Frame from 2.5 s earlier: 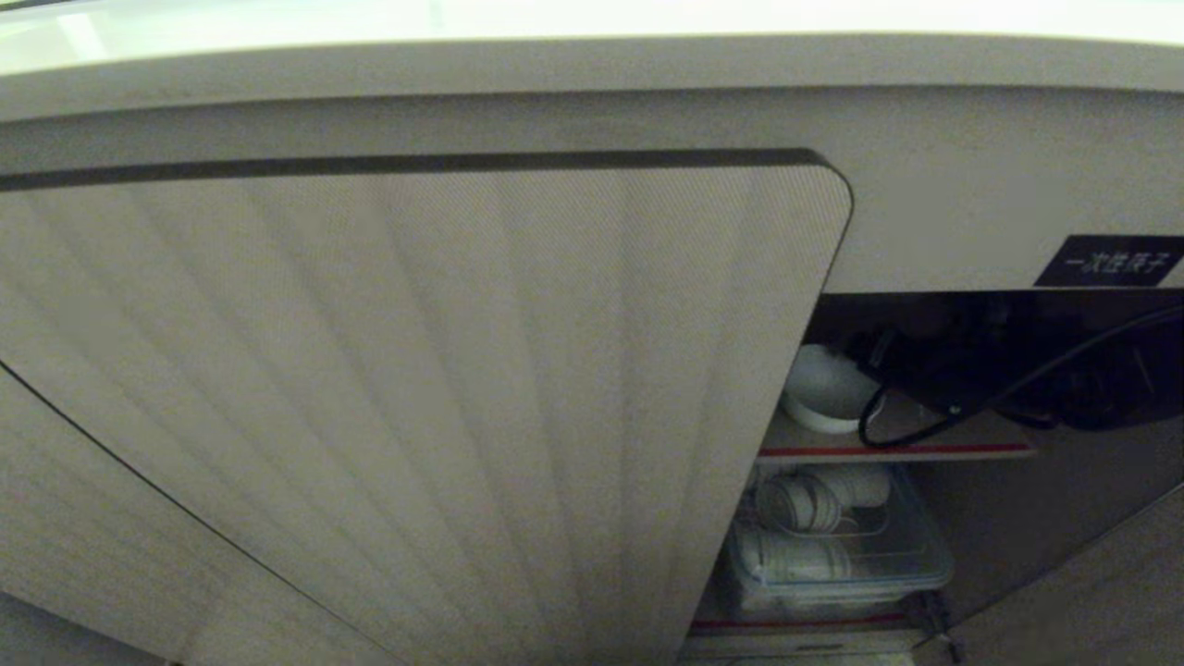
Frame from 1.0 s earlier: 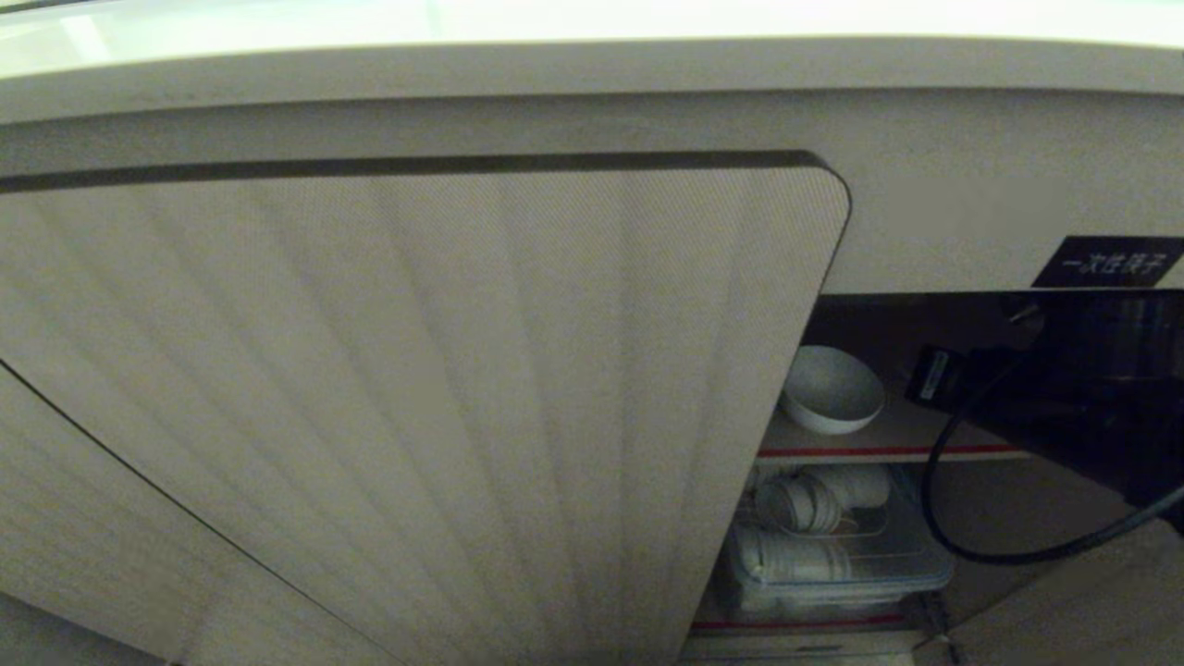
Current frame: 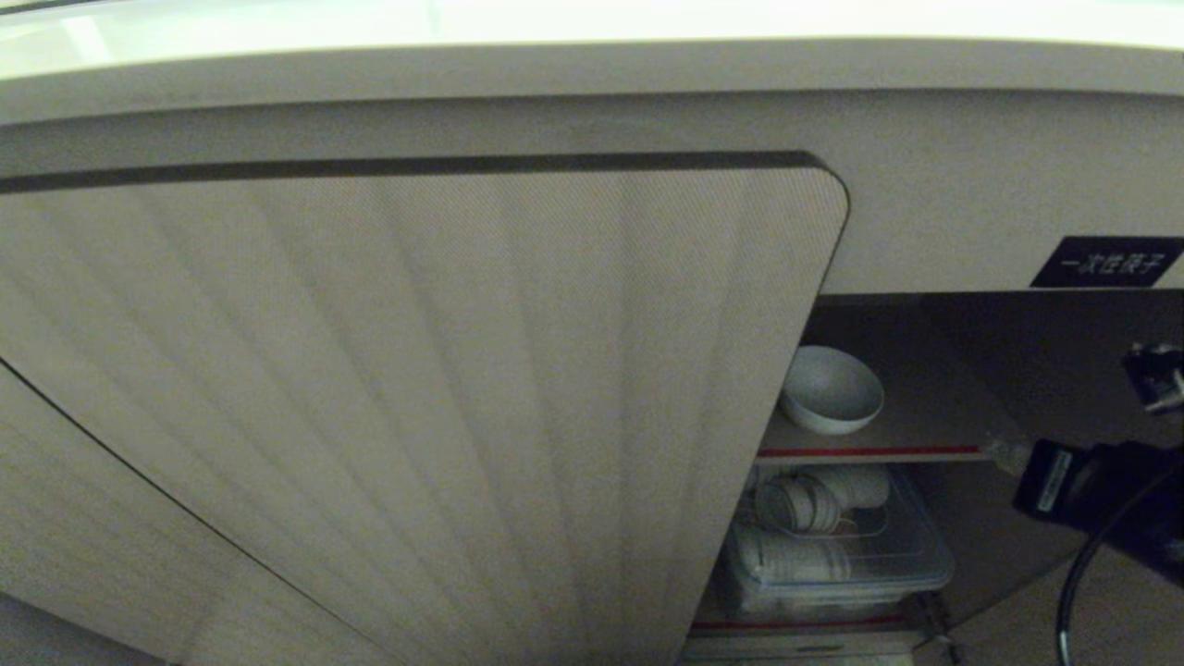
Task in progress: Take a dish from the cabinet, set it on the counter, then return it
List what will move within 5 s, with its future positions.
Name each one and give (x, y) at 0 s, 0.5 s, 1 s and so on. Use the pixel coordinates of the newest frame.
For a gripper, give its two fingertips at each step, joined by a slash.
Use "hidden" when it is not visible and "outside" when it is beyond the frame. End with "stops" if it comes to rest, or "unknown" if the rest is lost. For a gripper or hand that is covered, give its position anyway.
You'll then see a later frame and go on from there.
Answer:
robot's right gripper: (987, 444)/(991, 445) (1027, 483)/(1031, 483) (1084, 533)/(1088, 533) (1140, 611)/(1144, 611) outside outside outside stops

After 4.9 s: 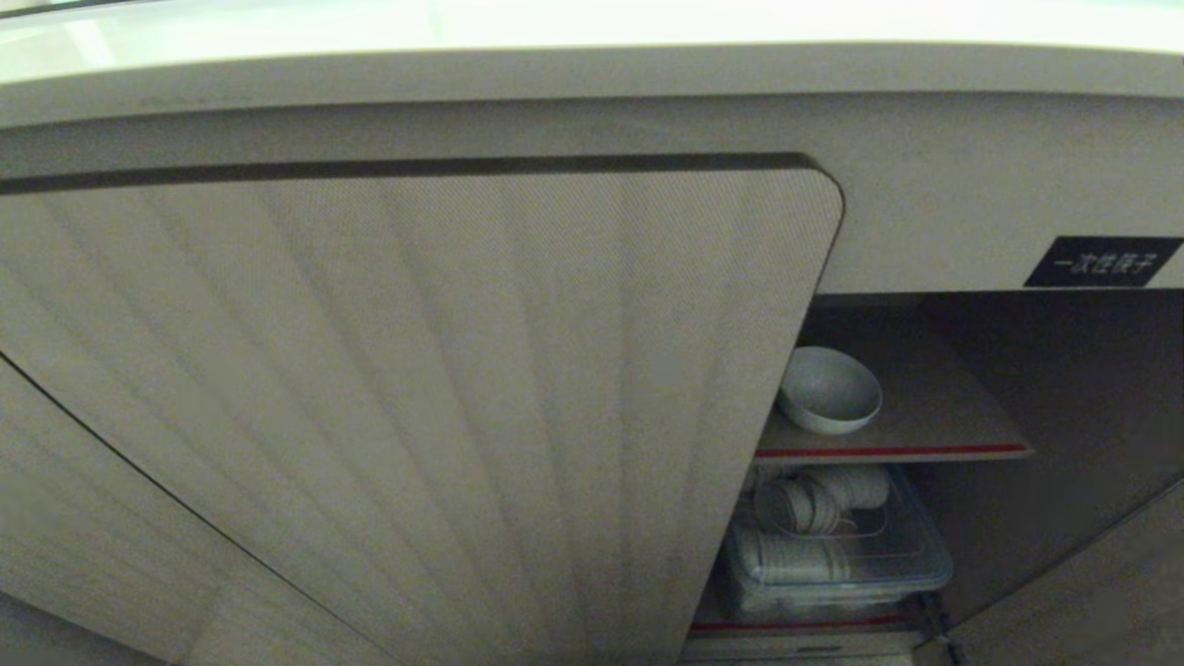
ribbed beige cabinet door: (1110, 605) (1110, 605) (1110, 605) (1110, 605) (1103, 592) (1079, 541) (1066, 475) (1058, 423) (1054, 416) stops

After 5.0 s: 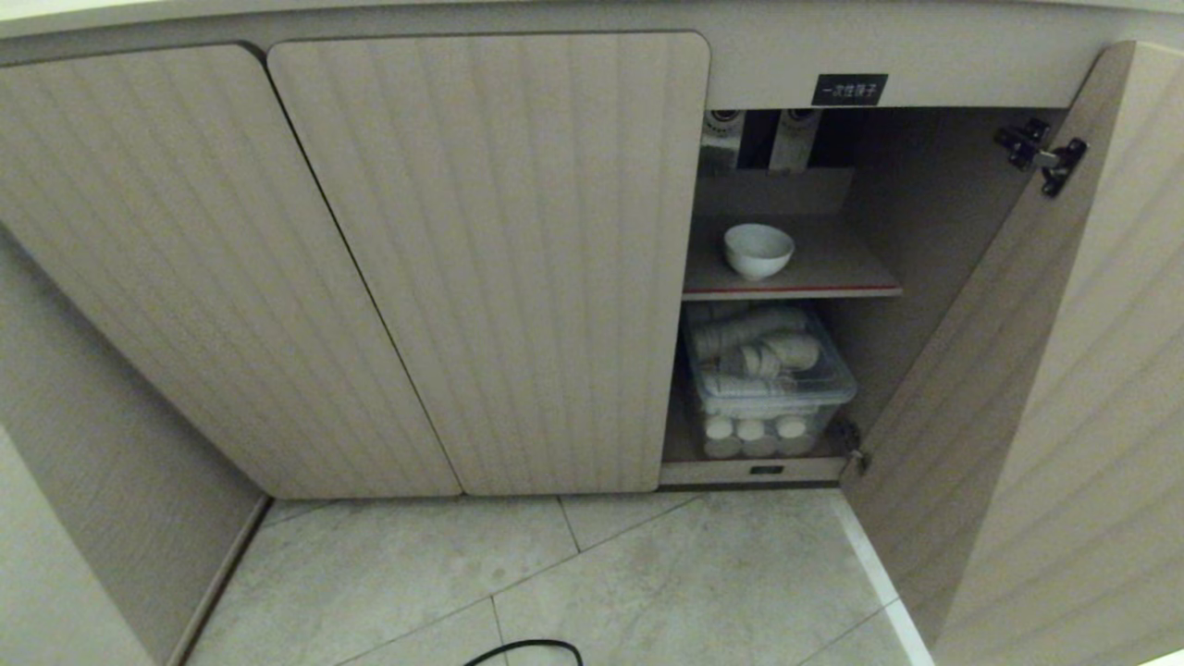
ribbed beige cabinet door: (1053, 414) (1024, 380) (990, 364) (981, 361) stops

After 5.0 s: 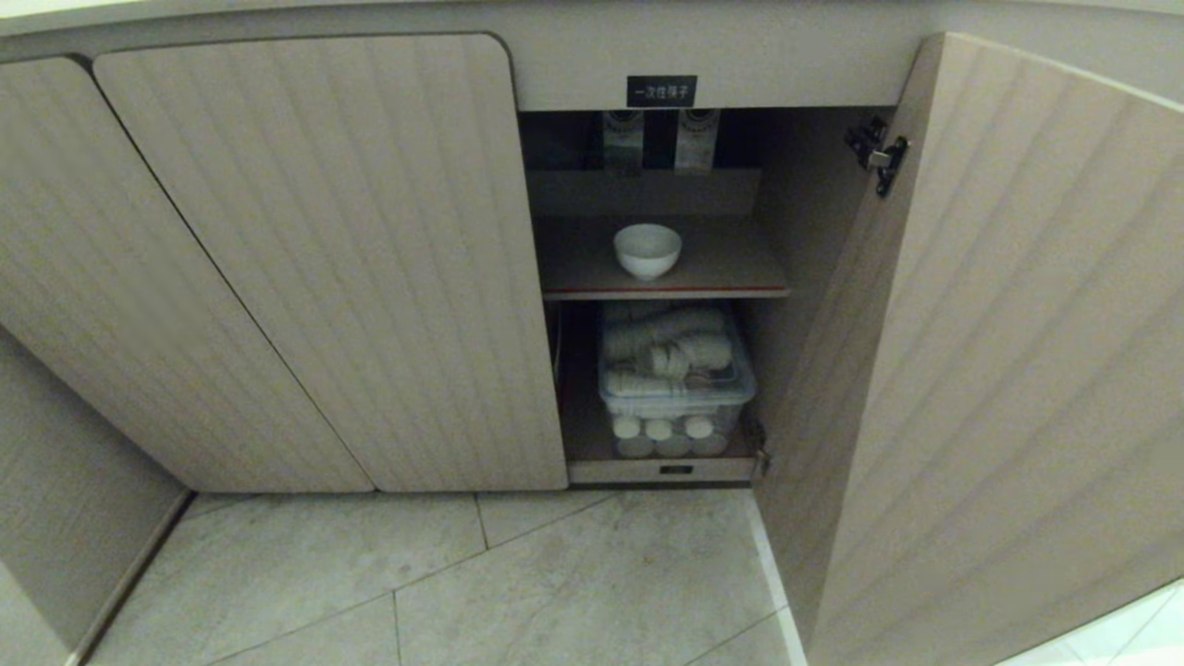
ribbed beige cabinet door: (980, 361) (979, 359) (975, 357) (969, 353) (960, 346) (924, 336) (821, 318) (766, 295) (710, 272) (709, 262) (707, 253)
robot's right gripper: outside outside (1180, 304)/(1181, 305) (1114, 288)/(1116, 289) (1029, 272)/(1030, 274) (948, 260)/(950, 261) (867, 240)/(869, 241) (808, 226)/(810, 227) (772, 224)/(774, 225) (753, 223)/(755, 224) (763, 256)/(765, 257)

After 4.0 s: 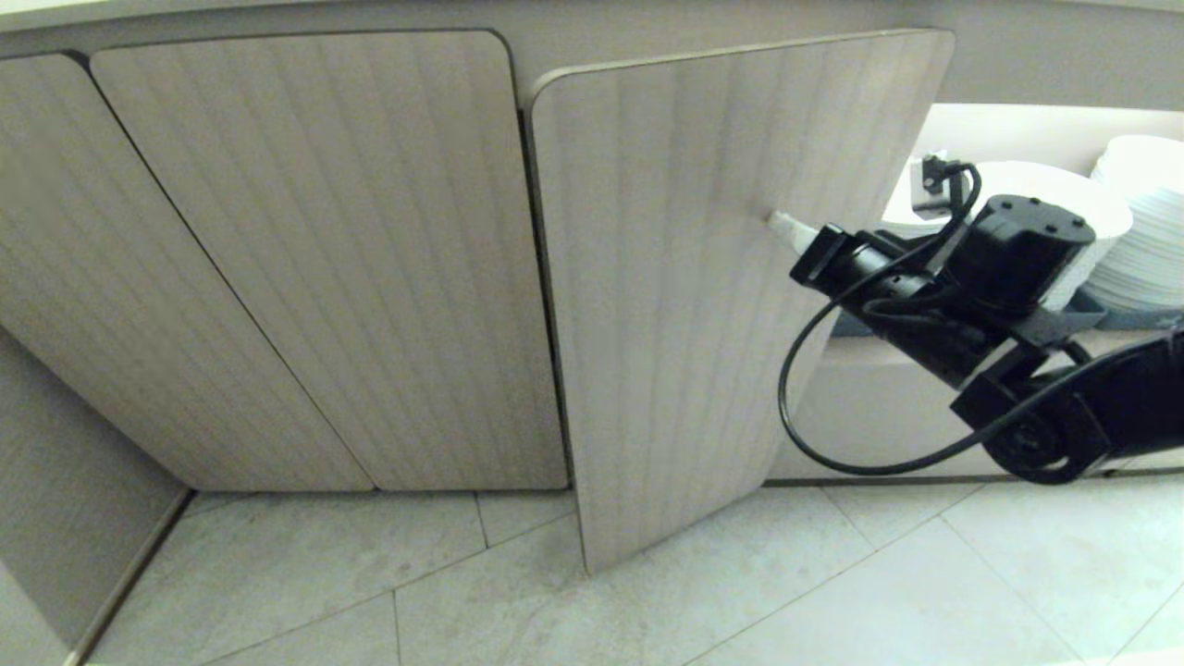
ribbed beige cabinet door: (710, 272) (709, 262) (707, 253) (705, 244) stops
robot's right gripper: (772, 224)/(774, 225) (753, 223)/(755, 224) (763, 256)/(765, 257) (830, 302)/(833, 302) (941, 341)/(944, 341) (1025, 430)/(1028, 430) (1094, 544)/(1097, 544) (1157, 657)/(1161, 656) outside outside outside

